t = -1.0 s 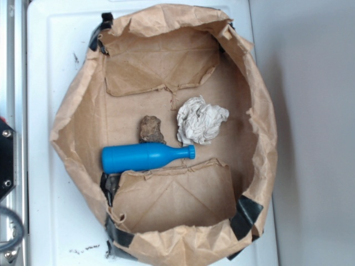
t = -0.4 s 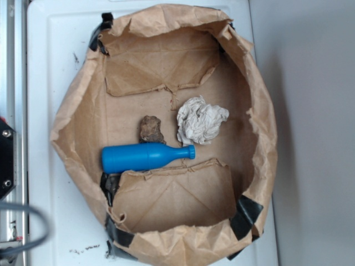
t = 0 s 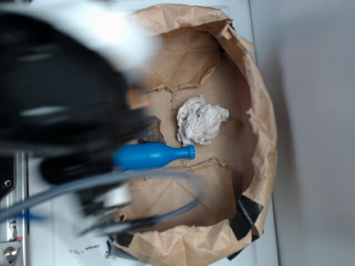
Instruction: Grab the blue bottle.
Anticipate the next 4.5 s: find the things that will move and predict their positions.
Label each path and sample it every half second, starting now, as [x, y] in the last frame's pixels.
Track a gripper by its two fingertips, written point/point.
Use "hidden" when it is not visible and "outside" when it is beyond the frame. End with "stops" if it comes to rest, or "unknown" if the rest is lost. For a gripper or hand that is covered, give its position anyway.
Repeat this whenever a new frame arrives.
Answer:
blue plastic bottle: [144, 157] [144, 157] [144, 157] [143, 156] [141, 154] [140, 152] [141, 148] [142, 145] [141, 140] [133, 127]
brown rock: [151, 130] hidden hidden hidden hidden [153, 127] [155, 122] [156, 117] stops
black robot gripper: [121, 94]/[116, 152] [138, 95]/[134, 152] [155, 97]/[152, 151] [156, 99]/[152, 153] [145, 103]/[140, 157] [136, 107]/[131, 160] [135, 111]/[129, 160] [133, 115]/[127, 161] [131, 123]/[125, 151] [125, 110]/[119, 141]

